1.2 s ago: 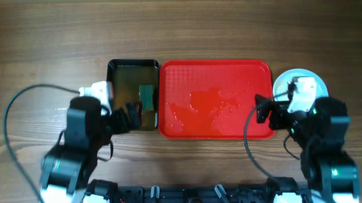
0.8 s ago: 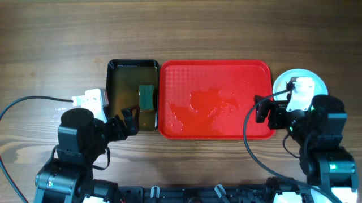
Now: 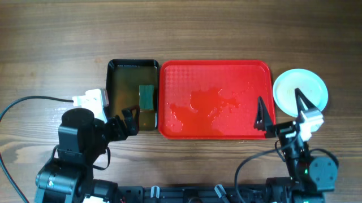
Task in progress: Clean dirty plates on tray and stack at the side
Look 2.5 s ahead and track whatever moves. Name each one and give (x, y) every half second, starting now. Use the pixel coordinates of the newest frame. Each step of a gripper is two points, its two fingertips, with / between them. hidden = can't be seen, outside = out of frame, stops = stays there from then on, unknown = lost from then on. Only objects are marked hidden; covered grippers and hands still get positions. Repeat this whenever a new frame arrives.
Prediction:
robot's left gripper: (108, 109)/(138, 107) (108, 109)/(138, 107) (108, 109)/(138, 107) (97, 111)/(126, 107) (100, 106)/(130, 109) (100, 107)/(130, 110)
robot's right gripper: (261, 97)/(296, 90) (248, 107)/(278, 101) stops

